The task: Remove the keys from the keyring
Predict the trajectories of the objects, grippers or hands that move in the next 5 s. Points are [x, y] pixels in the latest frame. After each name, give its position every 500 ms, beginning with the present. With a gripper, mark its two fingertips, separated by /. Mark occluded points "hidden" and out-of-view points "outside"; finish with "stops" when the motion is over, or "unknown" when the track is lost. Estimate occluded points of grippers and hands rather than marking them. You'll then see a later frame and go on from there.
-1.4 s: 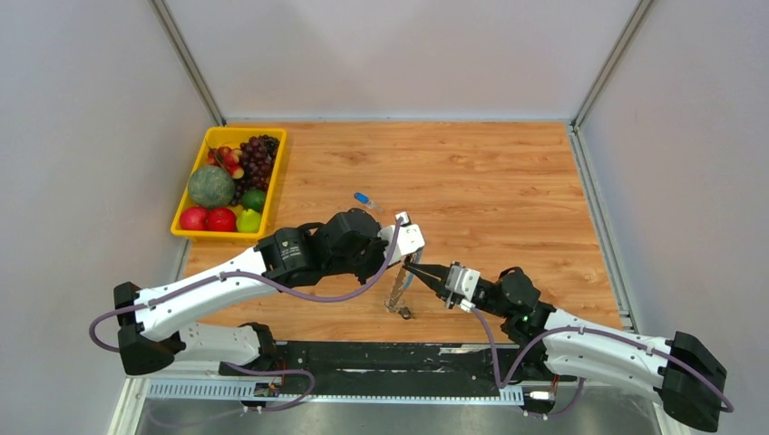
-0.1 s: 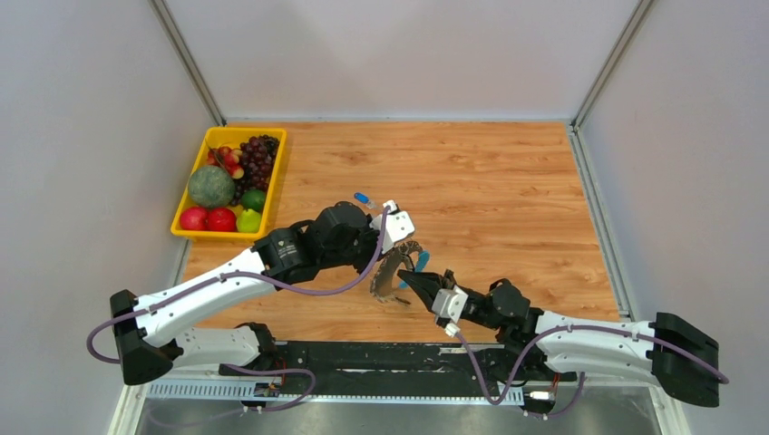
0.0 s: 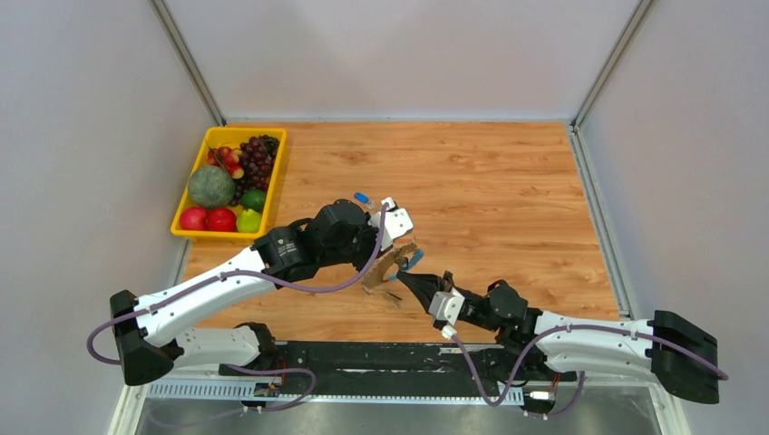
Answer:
large metal keyring with blue handle: [392, 267] [393, 268] [393, 270] [394, 272] [394, 276] [404, 278] [404, 279] [397, 277] [391, 275] stops
black-headed key: [393, 297] [391, 299] [389, 301] [387, 303] [392, 302] [406, 308] [404, 310] [395, 300] [390, 295] [382, 298] [382, 299]
robot's left gripper: [386, 248]/[386, 248] [386, 248]/[386, 248] [389, 255]/[389, 255] [391, 259]/[391, 259] [394, 264]/[394, 264] [392, 258]/[392, 258] [393, 258]/[393, 258] [387, 258]/[387, 258] [384, 262]/[384, 262] [380, 267]/[380, 267] [386, 263]/[386, 263]
robot's right gripper: [397, 274]/[397, 274] [400, 265]/[401, 263] [397, 264]/[401, 256] [393, 271]/[397, 259] [398, 261]/[398, 261] [406, 259]/[406, 259] [407, 262]/[407, 262] [393, 265]/[393, 265] [388, 265]/[388, 265] [382, 266]/[382, 266] [387, 267]/[389, 259]

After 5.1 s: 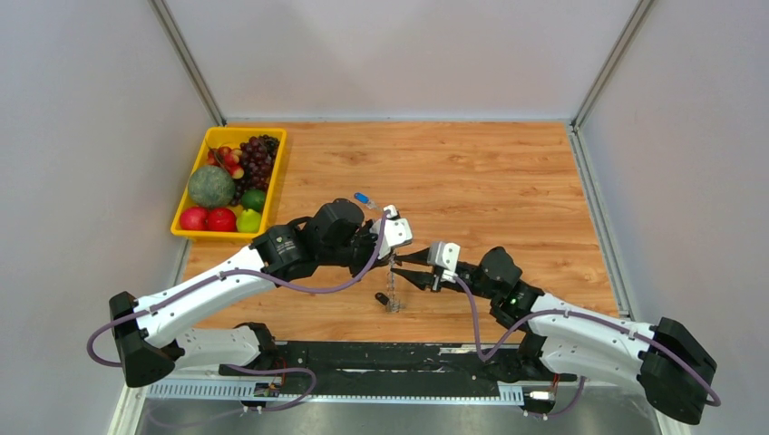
black-headed key: [383, 299] [394, 296] [404, 293] hidden [406, 300] [405, 297] [401, 297] [404, 298] [406, 302] [401, 307] [402, 309]
robot's left gripper: [387, 262]/[387, 262] [387, 258]/[387, 258] [396, 249]/[396, 249] [393, 249]/[393, 249] [396, 263]/[396, 263] [398, 269]/[398, 269] [399, 269]/[399, 269] [399, 268]/[399, 268] [396, 268]/[396, 268] stops
robot's right gripper: [390, 268]/[393, 257] [397, 267]/[405, 246] [399, 267]/[416, 234] [392, 280]/[407, 245] [393, 274]/[409, 242] [393, 274]/[403, 252] [392, 273]/[399, 255] [394, 275]/[401, 257] [398, 278]/[406, 256] [406, 262]/[411, 250] [401, 266]/[403, 257]

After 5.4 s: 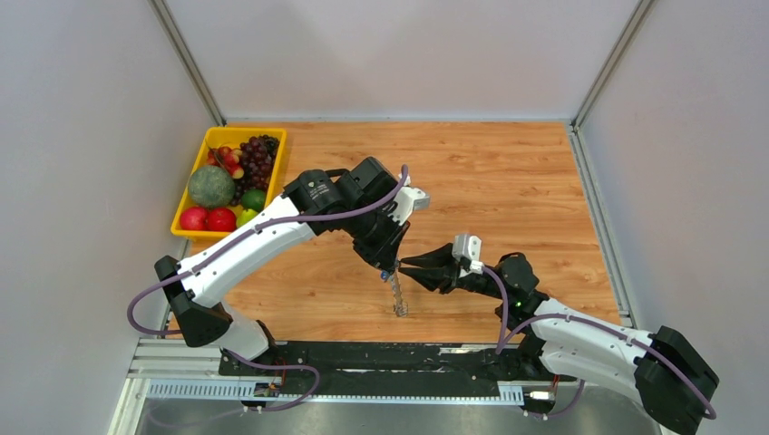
black-headed key: [400, 311] [395, 311] [388, 311] [391, 318] [395, 323] [397, 322] [390, 321] [380, 319] [385, 314] [385, 310] [383, 304]
robot's right gripper: [398, 267]/[400, 259] [398, 266]/[398, 263] [397, 266]/[397, 266] [399, 283]/[401, 267] [396, 276]/[398, 259] [392, 280]/[393, 265] [391, 278]/[391, 276] [391, 277]/[391, 277] [394, 275]/[394, 275] [398, 270]/[398, 270] [391, 268]/[391, 268]

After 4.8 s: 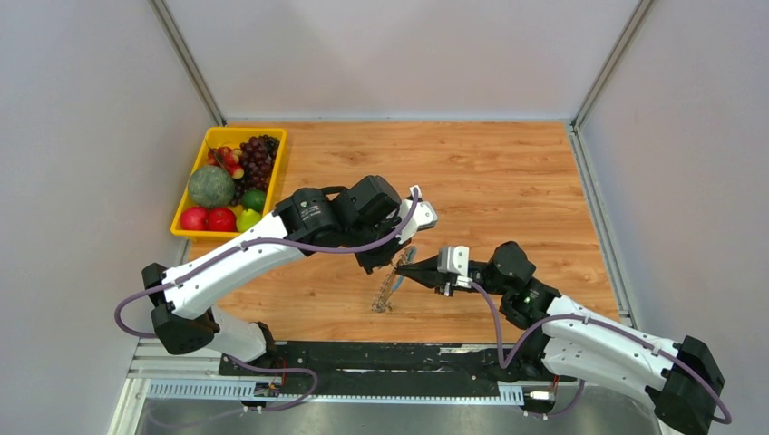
large metal keyring with blue handle: [394, 279] [395, 273] [406, 274] [405, 264] [406, 264] [418, 268] [426, 265] [428, 260] [412, 266] [400, 272] [397, 275]
black-headed key: [386, 308] [380, 299] [398, 305] [396, 293] [400, 292] [418, 299] [420, 292] [427, 285] [421, 290] [412, 294] [398, 297]
robot's left gripper: [388, 261]/[388, 261] [385, 256]/[385, 256] [392, 255]/[392, 255] [392, 253]/[392, 253] [397, 258]/[397, 258] [408, 262]/[408, 262] [417, 260]/[417, 260] [413, 253]/[413, 253] [397, 258]/[397, 258] [395, 261]/[395, 261] [395, 265]/[395, 265]
robot's right gripper: [394, 271]/[394, 271] [396, 267]/[396, 267] [405, 262]/[405, 262] [407, 251]/[407, 251] [412, 242]/[412, 242] [422, 241]/[422, 241] [428, 236]/[428, 236] [430, 236]/[430, 235] [421, 252]/[428, 242] [402, 266]/[409, 249] [396, 266]/[399, 256]

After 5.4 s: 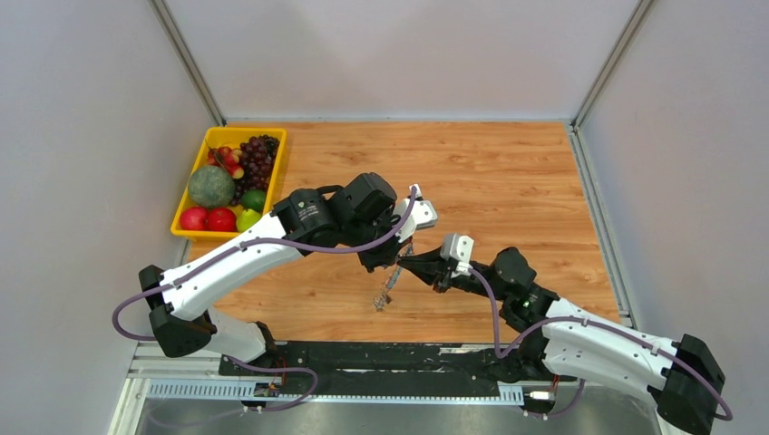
large metal keyring with blue handle: [394, 278] [396, 280] [400, 279] [408, 277] [418, 271] [426, 258] [425, 265] [414, 279] [410, 283] stops
black-headed key: [386, 299] [398, 300] [402, 307] [409, 312] [417, 305] [421, 275] hidden [406, 309] [409, 310] [422, 302] [406, 315]
robot's left gripper: [394, 262]/[394, 262] [392, 258]/[392, 258] [391, 252]/[391, 252] [397, 249]/[397, 249] [405, 249]/[405, 249] [413, 253]/[413, 253] [410, 269]/[410, 269] stops
robot's right gripper: [397, 261]/[397, 261] [402, 253]/[402, 253] [399, 240]/[399, 240] [410, 230]/[410, 230] [413, 227]/[413, 227] [419, 232]/[419, 232] [439, 221]/[444, 225] [439, 239]/[452, 229] [420, 264]/[429, 245] [420, 266]/[426, 250] [413, 269]/[418, 252]

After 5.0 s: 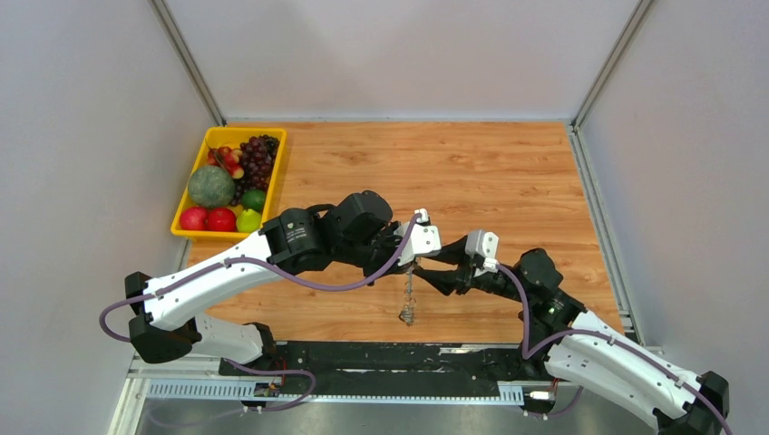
black-headed key: [405, 316] [420, 336] [408, 311] [424, 303] [404, 319] [389, 308] [378, 312] [424, 321] [390, 312] [397, 327] [423, 330]
robot's right gripper: [412, 270]/[417, 254] [407, 270]/[408, 265] [403, 277]/[405, 267] [403, 275]/[405, 269] [410, 264]/[410, 264] [426, 255]/[426, 255] [426, 263]/[437, 245] [404, 278]/[408, 263] [400, 275]/[400, 273] [415, 267]/[415, 267] [419, 261]/[419, 261]

